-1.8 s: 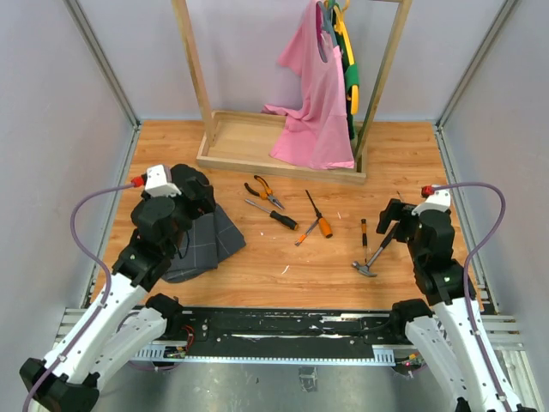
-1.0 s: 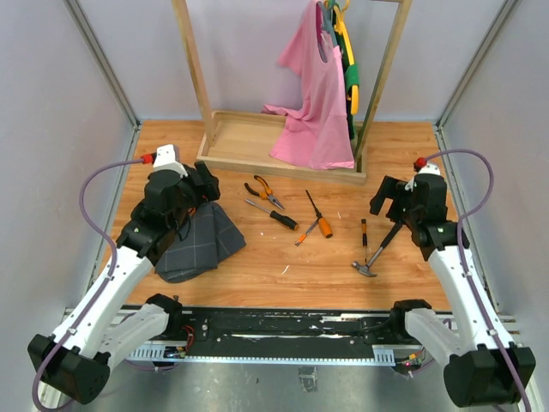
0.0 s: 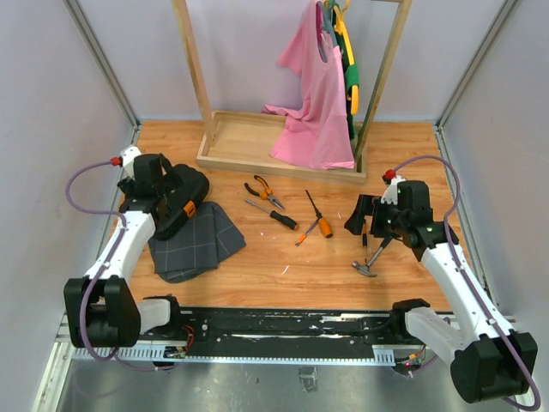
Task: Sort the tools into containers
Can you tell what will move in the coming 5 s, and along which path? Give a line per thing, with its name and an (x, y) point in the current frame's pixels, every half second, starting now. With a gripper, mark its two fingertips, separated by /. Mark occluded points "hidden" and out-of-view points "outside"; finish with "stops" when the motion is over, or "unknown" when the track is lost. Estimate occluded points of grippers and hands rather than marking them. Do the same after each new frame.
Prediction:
black tool case: (175, 201) (176, 202) (176, 202) (186, 211) (196, 222) (199, 225) (198, 226) (196, 225) (194, 225) (195, 223) (200, 218)
grey checked cloth: (196, 243) (196, 244) (196, 245) (202, 256) (211, 267) (215, 271) stops
robot's left gripper: (147, 194)/(171, 176) (133, 191)/(155, 173) (142, 191)/(163, 176) (165, 199)/(183, 185) (183, 205)/(202, 191) (178, 210)/(198, 196) (178, 211)/(198, 198) (179, 211)/(198, 197) (177, 210)/(197, 197) (180, 210)/(199, 197) (183, 204)/(202, 193)
robot's right gripper: (346, 225)/(372, 227) (343, 232)/(369, 232) (342, 235)/(367, 234) (337, 239)/(362, 236) (326, 239)/(350, 237) (275, 232)/(297, 231) (228, 218)/(247, 220) (216, 223)/(234, 226) (210, 218)/(228, 220) (209, 214)/(228, 215) (212, 212)/(231, 213)

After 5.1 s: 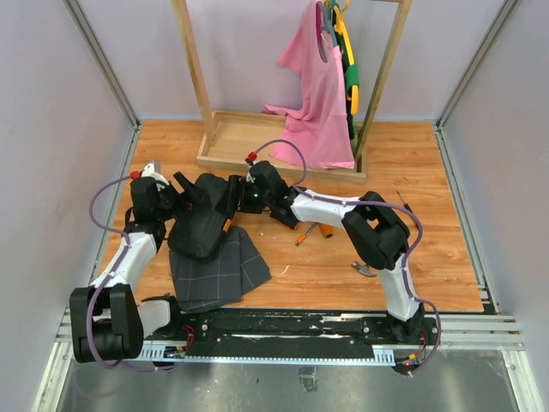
black tool case: (202, 216) (227, 211) (264, 215) (282, 203) (291, 189) stops
grey checked cloth: (217, 270) (227, 270) (240, 266) (244, 265) (244, 265) (243, 264) (240, 262) (229, 259) (207, 257) (183, 253) (181, 245)
robot's left gripper: (187, 201)/(205, 190) (206, 198)/(225, 189) (236, 209)/(256, 202) (271, 217)/(289, 213) (255, 212)/(276, 210) (264, 237)/(285, 240) (281, 271)/(302, 276) (267, 266)/(289, 265) (229, 245)/(248, 234) (199, 228)/(216, 213) (192, 202)/(209, 188)
robot's right gripper: (215, 209)/(234, 210) (235, 197)/(253, 200) (259, 184)/(276, 188) (282, 203)/(300, 206) (300, 228)/(320, 226) (315, 247)/(337, 247) (327, 240)/(352, 242) (327, 245)/(352, 247) (325, 245)/(351, 247) (325, 245)/(351, 247) (329, 246)/(355, 247)

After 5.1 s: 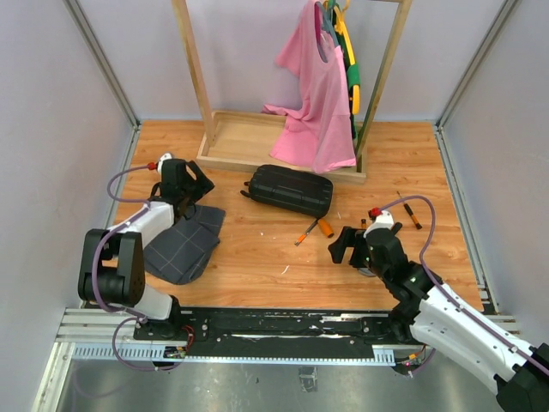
grey checked cloth: (180, 243) (177, 242) (172, 241) (160, 237) (147, 235) stops
robot's left gripper: (193, 196)/(210, 182) (212, 198)/(231, 187) (207, 239)/(226, 226) (186, 236)/(202, 218) (175, 210)/(194, 191) (208, 202)/(230, 189) (203, 193)/(226, 181) (205, 193)/(227, 182) (223, 197)/(242, 188) (234, 195)/(253, 188) (234, 195)/(254, 188)
robot's right gripper: (330, 246)/(357, 247) (329, 231)/(358, 230) (324, 231)/(353, 230) (323, 232)/(351, 231) (325, 223)/(354, 222) (344, 196)/(372, 202) (351, 185)/(378, 195) (348, 174)/(375, 182) (332, 171)/(356, 176) (321, 180)/(340, 188) (318, 184)/(333, 193)

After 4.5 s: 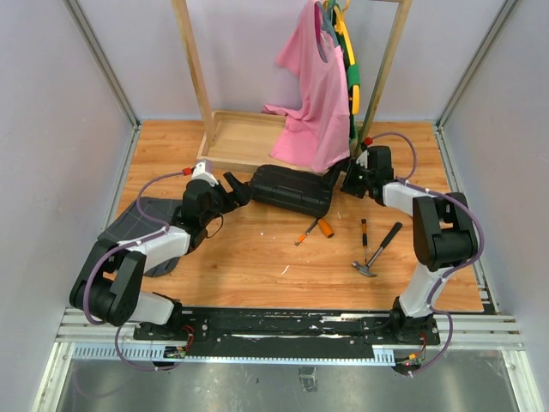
black tool case: (291, 190) (283, 195) (275, 200) (268, 206) (259, 218) (258, 223) (259, 226) (259, 234) (259, 234) (256, 235) (253, 237)
robot's left gripper: (234, 195)/(253, 188) (234, 195)/(254, 188) (234, 198)/(254, 191) (227, 196)/(248, 187) (226, 193)/(247, 184) (227, 194)/(248, 185) (227, 195)/(248, 185) (212, 195)/(234, 184) (218, 236)/(239, 226) (223, 233)/(243, 224) (216, 228)/(237, 220)
robot's right gripper: (321, 180)/(340, 189) (318, 184)/(333, 193) (309, 186)/(323, 192) (290, 211)/(307, 212) (269, 255)/(287, 251) (277, 251)/(299, 245) (278, 219)/(302, 215) (275, 218)/(297, 215) (272, 223)/(290, 221) (264, 247)/(281, 242) (269, 263)/(288, 256)

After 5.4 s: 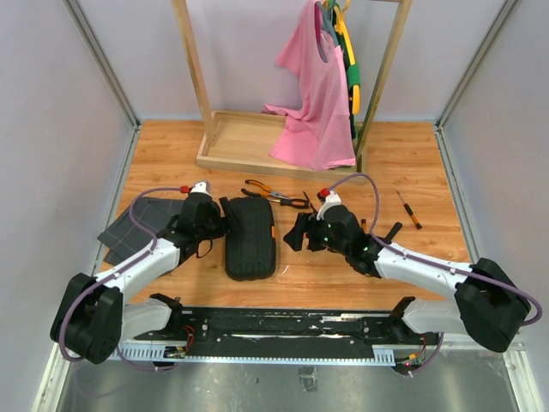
robot's left gripper: (218, 227)/(239, 221) (224, 224)/(244, 218) (226, 221)/(246, 216) (225, 217)/(245, 212) (225, 217)/(245, 212) (227, 216)/(246, 212) (232, 212)/(251, 209) stops
robot's right gripper: (285, 237)/(305, 234) (279, 232)/(298, 230) (258, 250)/(273, 248) (252, 256)/(268, 253) (275, 250)/(298, 243) (287, 246)/(311, 239) (293, 244)/(317, 241) (294, 243)/(317, 239) (291, 232)/(312, 234) (277, 226)/(292, 234) (273, 223)/(283, 235)

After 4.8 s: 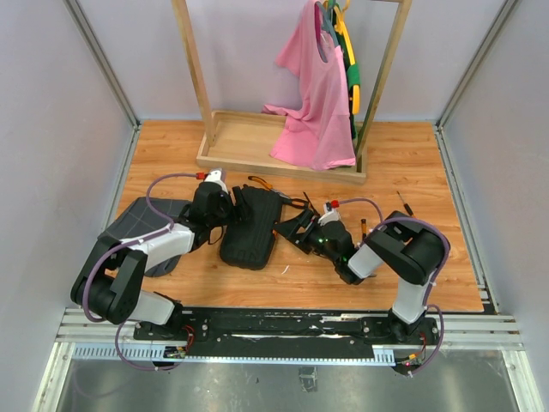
robot's right gripper: (273, 225)/(286, 235) (272, 222)/(281, 235) (273, 224)/(280, 234) (272, 226)/(280, 234) (274, 225)/(281, 232) (276, 227)/(283, 234) (273, 226)/(282, 232) (281, 233)/(292, 238) (285, 222)/(297, 226) (274, 221)/(285, 223) (274, 226)/(285, 227)

